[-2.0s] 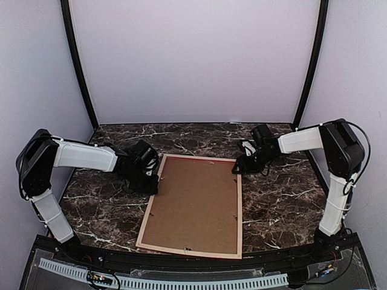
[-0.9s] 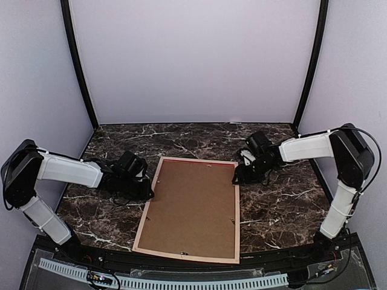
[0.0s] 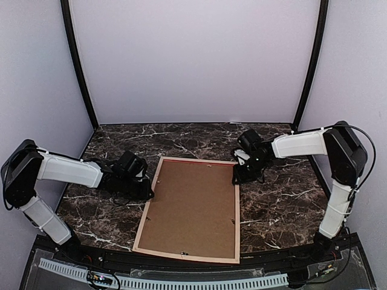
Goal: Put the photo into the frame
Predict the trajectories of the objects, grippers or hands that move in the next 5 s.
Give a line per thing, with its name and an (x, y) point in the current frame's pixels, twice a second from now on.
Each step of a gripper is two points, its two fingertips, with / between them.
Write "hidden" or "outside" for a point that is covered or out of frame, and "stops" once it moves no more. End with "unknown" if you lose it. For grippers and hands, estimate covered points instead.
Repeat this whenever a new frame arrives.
robot's right gripper: (234, 182)/(240, 181) (232, 181)/(239, 180) (231, 181)/(239, 180) (232, 182)/(238, 181) (228, 182)/(239, 180) (230, 192)/(240, 192) (226, 184)/(231, 184) (224, 178)/(237, 176) (231, 202)/(244, 198) (231, 206)/(241, 202) (232, 206)/(242, 202)

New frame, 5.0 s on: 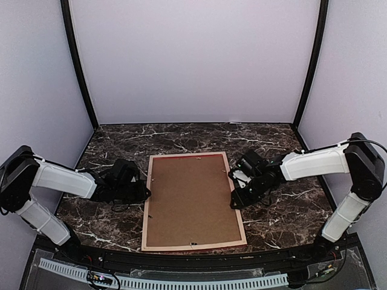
red picture frame with brown backing: (192, 204) (192, 203) (192, 203) (192, 203) (192, 201) (193, 200) (191, 203) (192, 201) (196, 194) (201, 195) (204, 196)
robot's left gripper: (147, 195)/(150, 193) (147, 194)/(151, 193) (147, 194)/(151, 193) (147, 194)/(151, 193) (143, 194)/(156, 190) (150, 161)/(167, 162) (149, 160)/(164, 164) (151, 164)/(157, 165) (145, 171)/(150, 171) (144, 193)/(150, 192) (131, 200)/(148, 198)
robot's right gripper: (232, 206)/(242, 202) (233, 205)/(239, 202) (231, 205)/(238, 202) (232, 201)/(240, 198) (231, 193)/(236, 192) (230, 184)/(233, 182) (223, 181)/(228, 177) (225, 174)/(234, 168) (240, 175)/(253, 173) (250, 190)/(264, 188) (252, 185)/(260, 184)

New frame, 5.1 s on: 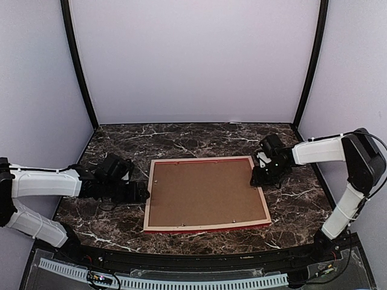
robot's left gripper: (130, 196)/(149, 195) (138, 180)/(156, 181) (146, 179)/(159, 180) (145, 182)/(159, 183) (147, 183)/(156, 182) (148, 186)/(157, 184) (147, 186)/(156, 183) (148, 186)/(154, 185) (149, 187)/(155, 185) (147, 189)/(158, 184) (150, 191)/(155, 190)

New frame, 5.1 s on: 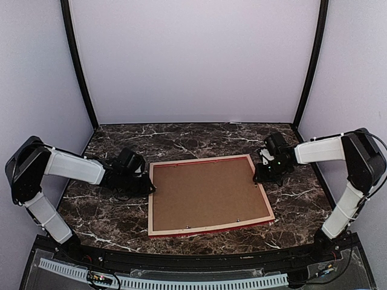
red picture frame with brown backing: (207, 196) (207, 197) (207, 197) (207, 197) (207, 197) (207, 197) (207, 197) (207, 197) (204, 193) (200, 188) (198, 187)
robot's left gripper: (150, 191)/(155, 190) (151, 191)/(155, 190) (151, 191)/(155, 190) (151, 191)/(155, 190) (151, 191)/(155, 190) (150, 191)/(157, 189) (145, 191)/(159, 187) (142, 179)/(159, 178) (171, 179)/(191, 191) (206, 198)/(217, 222) (200, 197)/(207, 222)
robot's right gripper: (254, 179)/(261, 179) (251, 180)/(261, 181) (254, 183)/(262, 183) (256, 183)/(261, 183) (257, 183)/(261, 183) (255, 184)/(262, 185) (258, 189)/(268, 191) (261, 195)/(267, 196) (257, 189)/(260, 189) (251, 180)/(254, 180) (253, 179)/(256, 179)

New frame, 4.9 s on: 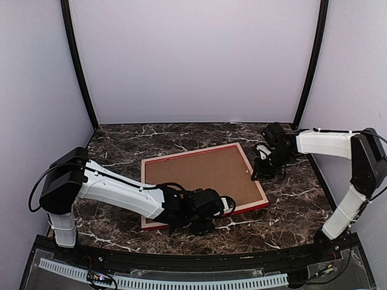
red picture frame with brown backing: (198, 186) (198, 188) (196, 186) (196, 181) (195, 172) (185, 156) (178, 137) (174, 130) (173, 149) (181, 163) (186, 169)
robot's left gripper: (201, 197)/(209, 223) (196, 200)/(202, 220) (193, 201)/(196, 213) (191, 195)/(193, 207) (191, 181)/(192, 188) (177, 149)/(180, 156) (167, 119)/(171, 124) (161, 102)/(165, 103) (155, 124)/(159, 121) (154, 145)/(156, 141) (159, 153)/(161, 147)
robot's right gripper: (252, 179)/(255, 179) (253, 180)/(256, 181) (250, 178)/(257, 178) (251, 161)/(262, 162) (255, 138)/(267, 139) (254, 128)/(266, 130) (252, 123)/(263, 125) (249, 121)/(261, 123) (250, 123)/(263, 126) (248, 128)/(262, 130) (247, 134)/(261, 136)

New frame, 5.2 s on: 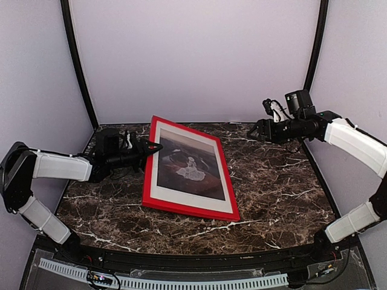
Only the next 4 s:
red picture frame with brown backing: (188, 170) (188, 180) (187, 185) stops
robot's left gripper: (159, 157)/(162, 147) (154, 177)/(162, 164) (145, 186)/(158, 175) (124, 166)/(144, 160) (100, 136)/(122, 134) (85, 130)/(108, 128) (87, 140)/(109, 139) (81, 142)/(104, 142) (81, 144)/(103, 145)
robot's right gripper: (247, 135)/(261, 137) (247, 139)/(260, 141) (247, 142)/(260, 144) (249, 148)/(264, 149) (252, 145)/(270, 146) (252, 142)/(272, 142) (263, 143)/(284, 142) (270, 145)/(292, 144) (271, 145)/(292, 144)

